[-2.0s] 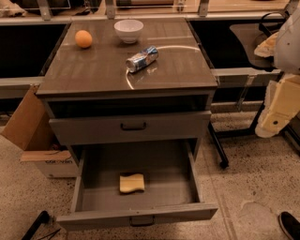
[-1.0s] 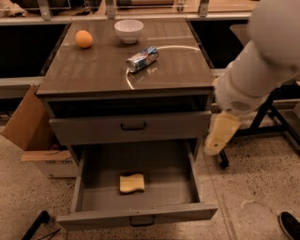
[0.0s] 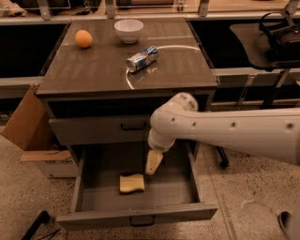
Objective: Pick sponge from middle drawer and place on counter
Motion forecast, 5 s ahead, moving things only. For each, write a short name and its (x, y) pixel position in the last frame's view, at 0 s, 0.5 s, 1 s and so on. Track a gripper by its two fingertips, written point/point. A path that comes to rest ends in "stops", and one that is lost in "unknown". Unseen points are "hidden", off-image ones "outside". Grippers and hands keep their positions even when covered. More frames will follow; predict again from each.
robot gripper with yellow fingers: (150, 173)/(154, 134) (145, 175)/(149, 138) (146, 175)/(150, 138) (149, 178)/(153, 142) (149, 184)/(153, 148) (148, 190)/(151, 155) (146, 197)/(149, 161) (146, 197)/(148, 163) (145, 197)/(148, 164) (141, 199)/(145, 166) (137, 201)/(140, 168)

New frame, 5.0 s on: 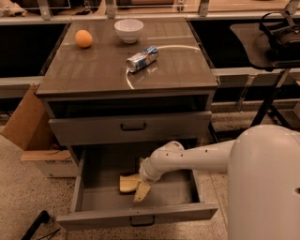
yellow sponge: (132, 183) (132, 183) (131, 185) (131, 187) (130, 187) (132, 185) (136, 180) (139, 177) (139, 178) (132, 172) (127, 165)
robot gripper with yellow fingers: (137, 201)/(140, 168) (134, 202)/(136, 170) (132, 198)/(134, 174) (131, 193)/(132, 178) (130, 193)/(131, 179) (132, 192)/(133, 177) (137, 187)/(138, 172) (140, 185)/(141, 169) (140, 185)/(140, 169) (135, 180)/(134, 163) (131, 172)/(128, 155)

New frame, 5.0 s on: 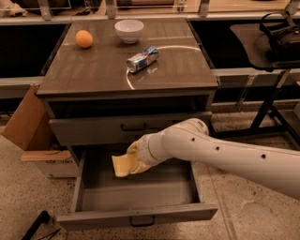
yellow sponge: (127, 165) (126, 159) (122, 144) (116, 126) (115, 120) (116, 110) (121, 87) (131, 72) (137, 62) (140, 61) (144, 61)
robot gripper with yellow fingers: (131, 172)/(128, 155) (130, 167)/(127, 150) (127, 152)/(122, 134) (123, 134)/(116, 115) (123, 128)/(116, 109) (123, 118)/(116, 99) (128, 96)/(121, 76) (135, 81)/(132, 62) (139, 72)/(137, 53) (141, 70)/(140, 52) (144, 70)/(143, 53)

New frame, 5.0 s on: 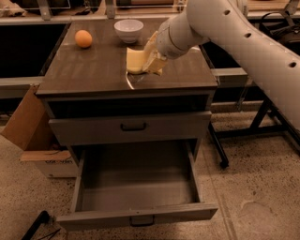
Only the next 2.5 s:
yellow sponge: (144, 61) (153, 61) (161, 60) (167, 60) (172, 64) (171, 67)
robot gripper with yellow fingers: (144, 70)/(143, 53) (153, 69)/(153, 52) (159, 67)/(161, 51) (165, 66)/(167, 51) (169, 66)/(172, 54) (168, 72)/(179, 52)

